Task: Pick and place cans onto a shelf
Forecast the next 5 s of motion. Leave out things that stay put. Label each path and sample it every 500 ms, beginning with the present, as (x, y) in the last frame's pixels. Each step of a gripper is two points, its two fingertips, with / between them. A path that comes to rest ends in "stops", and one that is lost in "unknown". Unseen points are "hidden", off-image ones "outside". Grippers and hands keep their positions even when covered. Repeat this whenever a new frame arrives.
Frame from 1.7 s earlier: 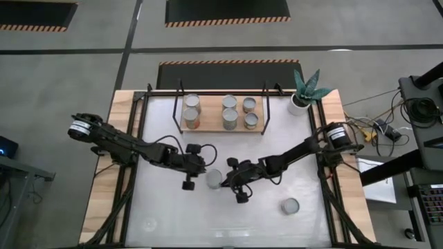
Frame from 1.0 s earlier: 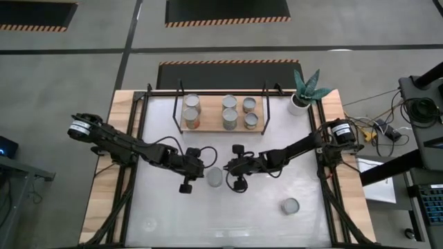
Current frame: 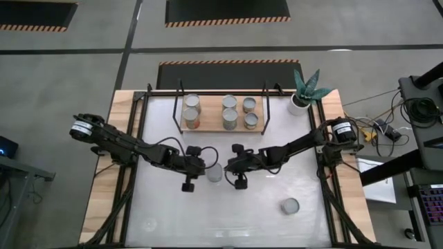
tall tin can: (215, 173) (215, 173) (215, 173) (215, 173) (214, 173) (214, 173) (213, 173) (213, 173) (214, 165) (215, 152) (214, 129)
robot's left gripper: (205, 174)/(205, 174) (200, 172)/(200, 172) (209, 169)/(208, 171) (214, 163)/(212, 181) (218, 163)/(216, 181) (218, 162)/(216, 180) (216, 162)/(213, 180) (215, 160)/(213, 178) (215, 162)/(214, 178) (218, 155)/(217, 170) (215, 118)/(216, 132)
robot's right gripper: (223, 170)/(223, 169) (230, 169)/(230, 169) (231, 171)/(231, 170) (231, 171)/(231, 171) stops

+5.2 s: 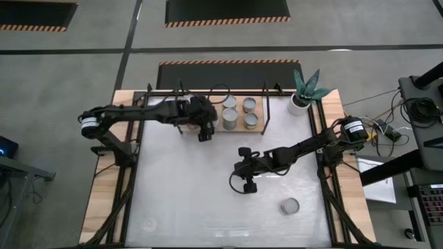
robot's left gripper: (212, 113)/(215, 127) (211, 111)/(214, 125) (212, 112)/(215, 126) (212, 112)/(214, 126) (211, 110)/(214, 126) (212, 112)/(214, 129) (215, 113)/(216, 124) (214, 115)/(214, 115) (210, 115)/(210, 115) (204, 113)/(204, 113) (204, 113)/(204, 113)
robot's right gripper: (232, 174)/(232, 174) (232, 174)/(232, 174) (232, 174)/(232, 174) (232, 174)/(232, 174) (232, 174)/(232, 174) (232, 174)/(232, 174) (232, 174)/(232, 174) (232, 174)/(232, 174) (236, 164)/(236, 164) (243, 157)/(243, 156) (281, 197)/(281, 197)

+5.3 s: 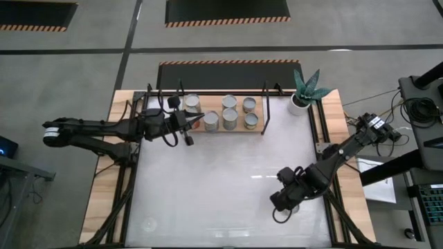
short can with pink label: (290, 206) hidden hidden hidden hidden hidden hidden (235, 82) hidden hidden hidden
robot's right gripper: (285, 199)/(286, 198) (288, 211)/(301, 205) (285, 216)/(300, 208) (288, 213)/(304, 207) (285, 212)/(300, 205) (274, 202)/(285, 197) (246, 173)/(254, 164) (234, 116)/(240, 106) (244, 68)/(252, 58) (247, 88)/(252, 79) (245, 96)/(249, 87)

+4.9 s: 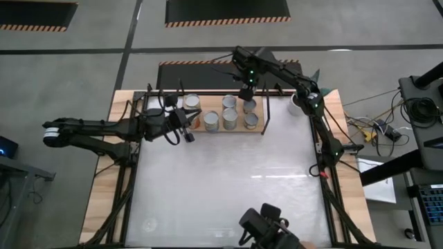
robot's right gripper: (245, 95)/(249, 85) (246, 100)/(250, 91) (246, 103)/(250, 92) (247, 101)/(251, 90) (248, 98)/(249, 94) (248, 97)/(248, 97) (250, 97)/(250, 97) (252, 96)/(252, 96) (247, 99)/(247, 99) (237, 128)/(237, 128) (239, 137)/(239, 137)

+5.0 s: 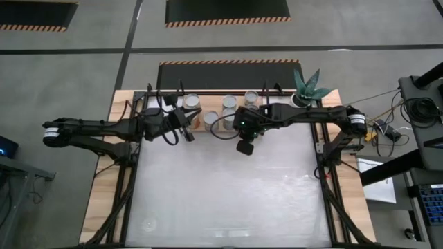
robot's left gripper: (201, 108)/(201, 108) (201, 108)/(201, 108) (201, 108)/(201, 108) (201, 108)/(201, 108) (201, 108)/(201, 108) (201, 108)/(201, 108) (201, 108)/(201, 108) (201, 108)/(201, 108) (199, 112)/(199, 112) (179, 159)/(179, 159) (166, 151)/(166, 151)
robot's right gripper: (239, 137)/(239, 137) (239, 135)/(239, 135) (237, 129)/(237, 129) (237, 122)/(237, 122) (247, 118)/(247, 118) (250, 123)/(250, 123) (253, 123)/(253, 123) (253, 121)/(253, 121) (240, 121)/(240, 121) (246, 132)/(246, 132) (260, 134)/(260, 134)

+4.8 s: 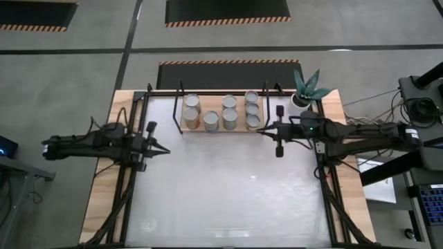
robot's right gripper: (255, 130)/(255, 130) (266, 138)/(266, 137) (273, 144)/(273, 143) (275, 143)/(275, 143) stops

